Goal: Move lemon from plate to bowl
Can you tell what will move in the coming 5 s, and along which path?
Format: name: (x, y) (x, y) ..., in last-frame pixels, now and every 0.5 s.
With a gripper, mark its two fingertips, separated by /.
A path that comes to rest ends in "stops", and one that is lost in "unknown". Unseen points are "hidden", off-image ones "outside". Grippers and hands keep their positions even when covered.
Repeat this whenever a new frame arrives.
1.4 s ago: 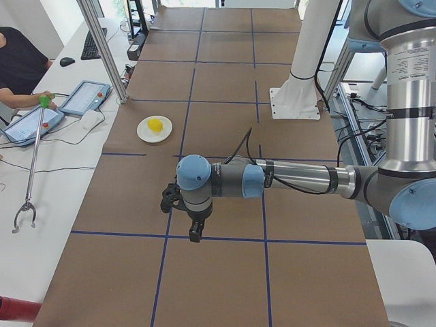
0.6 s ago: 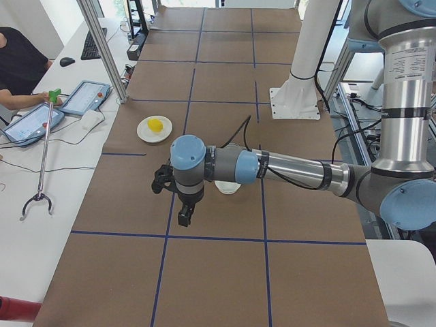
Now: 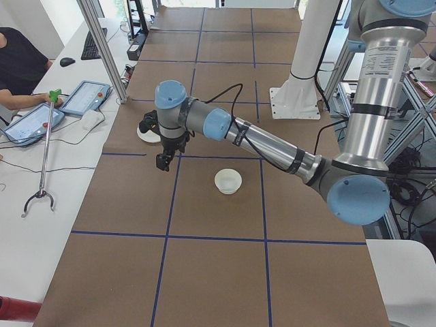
black robot gripper: (161, 170)/(166, 170) (152, 148)/(158, 149) (144, 126)/(150, 128) (142, 122)/(148, 124) (143, 125)/(149, 126) (144, 127)/(151, 127) (146, 129)/(154, 125) (147, 130)/(155, 125) (148, 130)/(156, 125) (149, 131)/(156, 126) (152, 132)/(158, 127)

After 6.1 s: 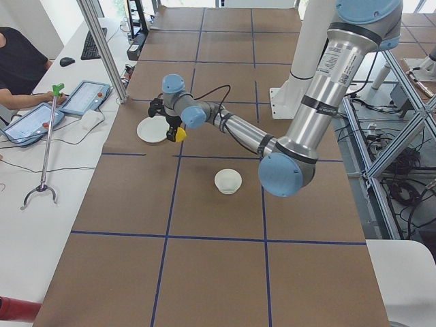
yellow lemon: (177, 134) (195, 156) (211, 174) (218, 178) (226, 182) (226, 182) (226, 183) (226, 183) hidden hidden hidden
black robot gripper: (172, 141)/(177, 135) (192, 164)/(196, 157) (208, 182)/(211, 173) (216, 186)/(218, 177) (224, 190)/(225, 181) (209, 188)/(211, 180) (193, 187)/(196, 180) (181, 190)/(184, 184) (187, 226)/(190, 219) (191, 247)/(194, 240) (194, 250)/(197, 243)

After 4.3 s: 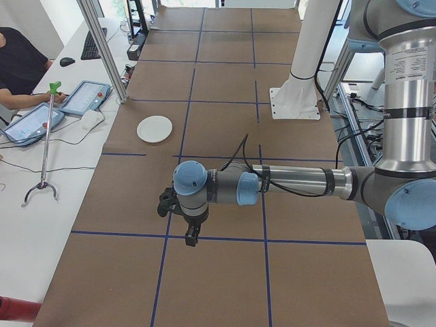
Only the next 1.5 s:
black robot gripper: (190, 246)/(193, 239) (193, 249)/(196, 242) (196, 251)/(199, 244) (199, 253)/(201, 247)

